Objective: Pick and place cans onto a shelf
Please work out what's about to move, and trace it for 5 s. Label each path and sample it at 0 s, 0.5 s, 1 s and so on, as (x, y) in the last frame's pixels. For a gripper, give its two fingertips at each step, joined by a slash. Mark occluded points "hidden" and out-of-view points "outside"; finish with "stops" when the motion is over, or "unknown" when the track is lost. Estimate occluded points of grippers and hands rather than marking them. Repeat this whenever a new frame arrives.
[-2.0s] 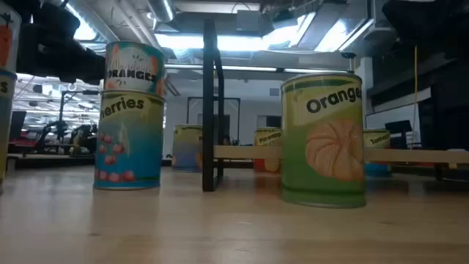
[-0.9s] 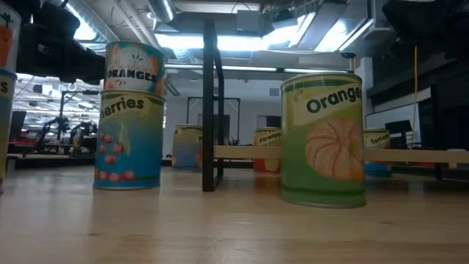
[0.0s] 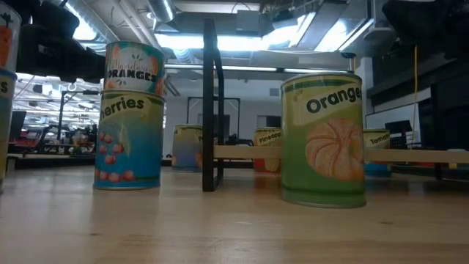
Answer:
robot's right gripper: (389, 15)/(386, 17) (389, 14)/(386, 16) (389, 13)/(385, 16) outside/(378, 13) (358, 32)/(363, 41) (343, 56)/(350, 61) (345, 96)/(349, 99) (357, 122)/(361, 125) (367, 139)/(370, 140) (369, 145)/(370, 146) (368, 146)/(369, 146)

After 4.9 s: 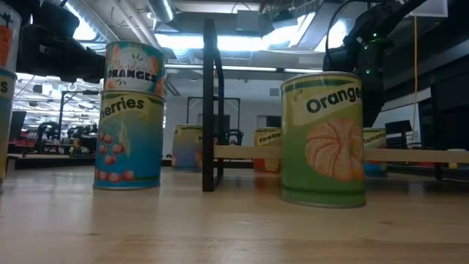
tomatoes can: (370, 152) (368, 152) (366, 147) hidden (300, 65) (282, 73) (273, 97) (265, 108) (263, 114) stops
robot's right gripper: (368, 146)/(368, 146) (369, 145)/(369, 145) (369, 135)/(369, 135) (344, 100)/(344, 100) (315, 49)/(315, 49) (292, 63)/(292, 63) (280, 91)/(280, 91) (272, 100)/(272, 100) (270, 106)/(271, 107) stops

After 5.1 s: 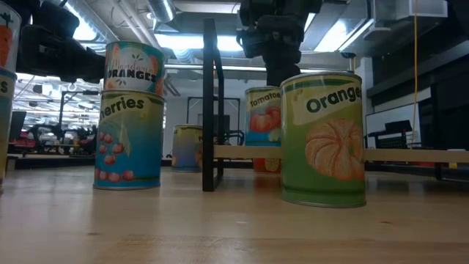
robot's left gripper: (126, 67)/(123, 66) (126, 67)/(123, 66) (126, 68)/(123, 66) (126, 67)/(123, 65) (120, 21)/(115, 17) outside outside outside (140, 16)/(129, 8) (125, 35)/(114, 29) (125, 48)/(114, 43)
robot's right gripper: (269, 105)/(270, 107) (272, 97)/(273, 99) (287, 52)/(288, 54) (323, 7)/(323, 10) (341, 25)/(341, 28) (347, 56)/(347, 58) stops

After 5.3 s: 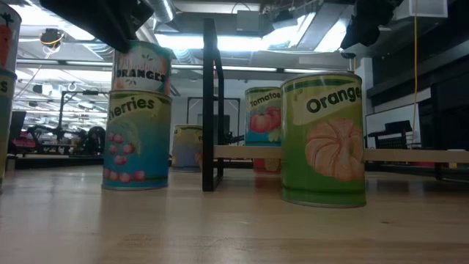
short mandarin oranges can: (142, 68) (142, 52) (142, 35) hidden hidden hidden (261, 2) (302, 4) (350, 20) (365, 83) (352, 102)
robot's left gripper: (128, 62)/(118, 58) (126, 59)/(124, 59) (132, 14)/(130, 13) outside outside outside outside outside outside (365, 65)/(365, 65) (351, 92)/(350, 91)
robot's right gripper: (345, 55)/(344, 57) (345, 55)/(344, 57) (338, 50)/(337, 52) (318, 11)/(317, 14) outside/(289, 1) outside outside/(280, 2) outside outside/(390, 0) stops

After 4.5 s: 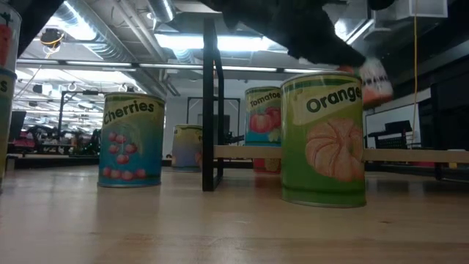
short mandarin oranges can: (365, 83) (352, 102) (349, 110) (352, 110) (351, 112) (350, 120) stops
robot's left gripper: (365, 65)/(365, 65) (351, 92)/(350, 91) (348, 94)/(347, 94) (354, 93)/(353, 93) (354, 94)/(353, 93) (354, 99)/(353, 99) (355, 99)/(353, 98) (357, 29)/(357, 25) outside outside outside

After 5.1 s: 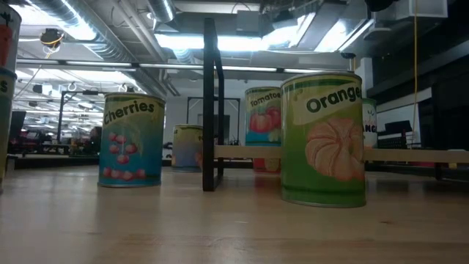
green oranges can: (323, 139) (323, 139) (323, 139) (325, 139) (328, 139) (342, 123) (399, 48) (402, 11) (351, 52) (323, 98) (320, 116)
robot's left gripper: outside (318, 7)/outside (324, 62)/(323, 57) (322, 65)/(321, 60) (325, 87)/(325, 85) (325, 82)/(325, 82) outside outside (340, 19)/(340, 19) (322, 72)/(322, 72) (319, 90)/(319, 90)
robot's right gripper: (395, 0)/(390, 3) (395, 0)/(390, 3) (395, 0)/(390, 3) (395, 0)/(390, 3) (395, 0)/(390, 3) (395, 0)/(390, 3) (395, 0)/(390, 3) outside outside stops

